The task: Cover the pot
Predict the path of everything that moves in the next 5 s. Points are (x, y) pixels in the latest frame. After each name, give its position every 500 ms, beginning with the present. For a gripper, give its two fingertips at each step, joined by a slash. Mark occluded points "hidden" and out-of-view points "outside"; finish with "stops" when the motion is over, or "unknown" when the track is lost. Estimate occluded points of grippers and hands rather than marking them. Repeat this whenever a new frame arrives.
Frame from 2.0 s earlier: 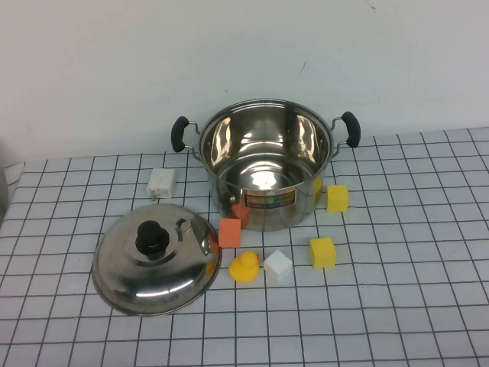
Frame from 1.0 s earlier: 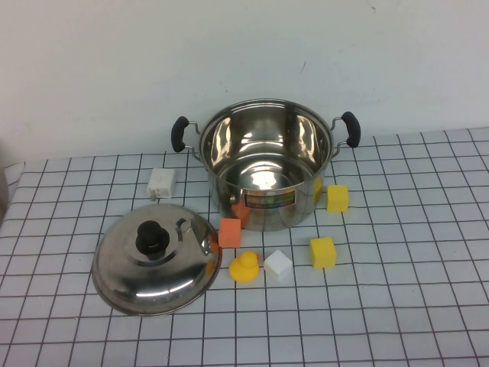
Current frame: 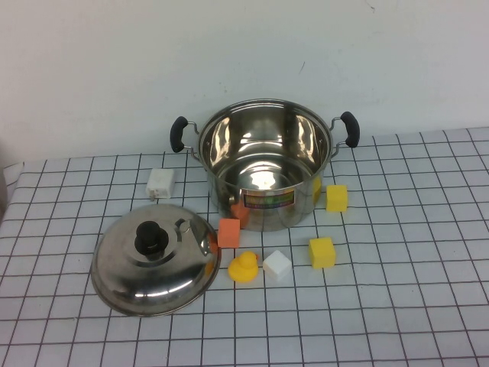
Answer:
steel pot lid with black knob: (157, 259) (157, 259) (157, 259) (157, 259) (157, 259) (157, 259) (157, 256) (149, 224) (132, 155) (182, 135) (249, 128)
robot's left gripper: outside outside (5, 132)/(5, 132) (87, 174)/(98, 175) (111, 192)/(150, 200) (125, 212)/(160, 221) (137, 227)/(163, 234) (125, 200)/(144, 203) (88, 123)/(112, 126) (206, 69)/(227, 76) (251, 80)/(270, 86)

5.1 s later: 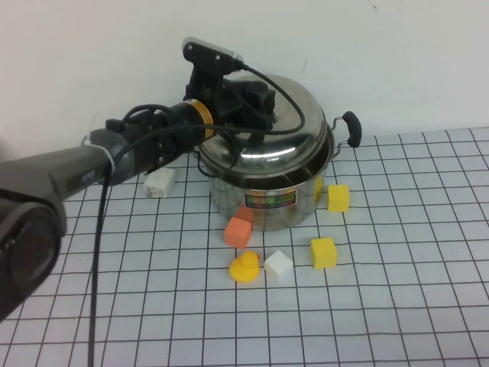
steel pot lid with black knob: (262, 126) (265, 136) (271, 138) (273, 140) (272, 139) (271, 139) (269, 140) stops
robot's left gripper: (254, 87)/(272, 92) (257, 99)/(274, 105) (270, 98)/(288, 104) (268, 102)/(286, 108) (265, 105)/(283, 110) (263, 105)/(281, 111) (263, 108)/(281, 113) (262, 104)/(280, 109) (264, 106)/(282, 111) (263, 110)/(281, 115) (259, 110)/(287, 117)

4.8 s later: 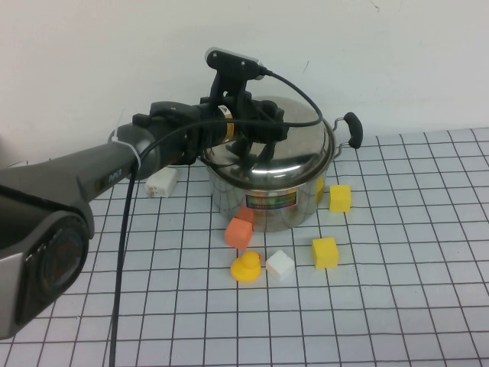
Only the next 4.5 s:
robot's left gripper: (264, 111)/(281, 116) (245, 47)/(270, 52) outside (81, 66)/(81, 66) (33, 182)/(33, 182) (43, 215)/(43, 215) outside outside outside outside

